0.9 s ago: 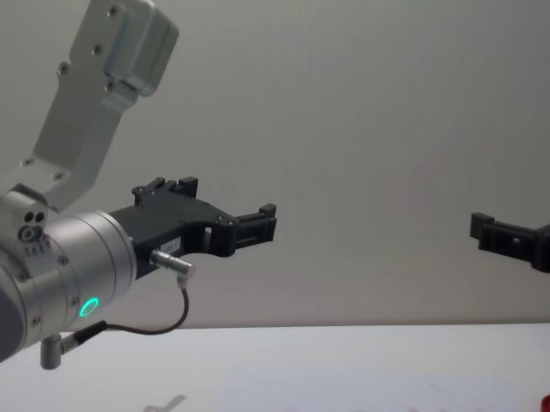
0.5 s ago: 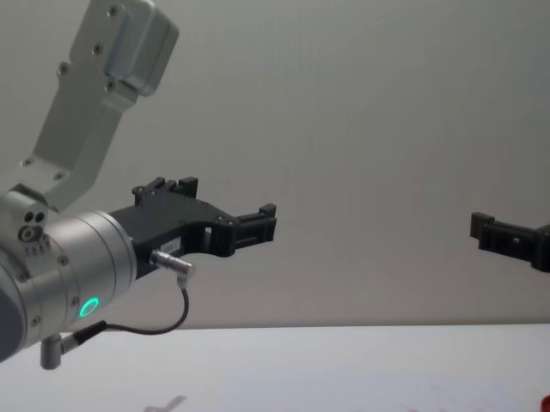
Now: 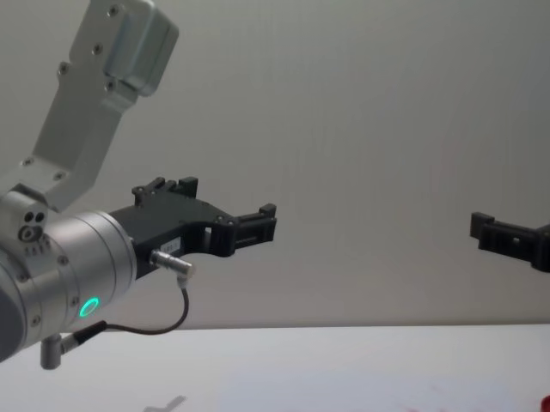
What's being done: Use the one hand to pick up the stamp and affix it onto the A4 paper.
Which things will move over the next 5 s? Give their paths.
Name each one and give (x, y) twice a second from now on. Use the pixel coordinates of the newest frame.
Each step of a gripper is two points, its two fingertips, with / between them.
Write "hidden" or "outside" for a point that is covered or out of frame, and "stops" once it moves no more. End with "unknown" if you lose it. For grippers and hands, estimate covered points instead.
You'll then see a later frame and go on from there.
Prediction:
right gripper: (479, 225)/(548, 204) (482, 224)/(548, 204) (505, 232)/(548, 211) (538, 263)/(548, 242) outside outside outside outside (548, 391)/(548, 378) outside outside

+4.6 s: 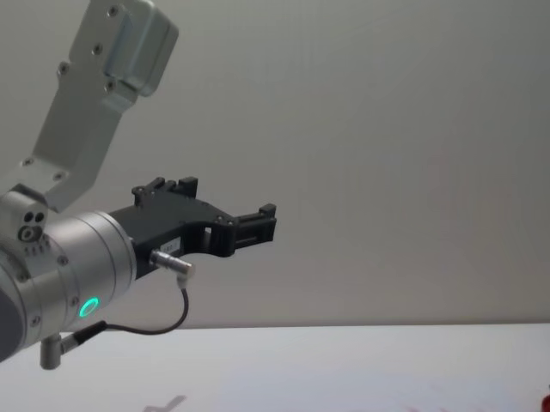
wooden stamp: hidden hidden hidden (475, 340) (447, 364) (430, 379) (428, 381) (422, 339) (442, 303) (525, 332) (548, 363)
right gripper: outside outside outside (463, 338)/(486, 334) (435, 363)/(457, 357) (418, 379)/(438, 372) (416, 381)/(437, 375) (411, 338)/(433, 332) (431, 301)/(454, 297) (512, 329)/(536, 324) outside

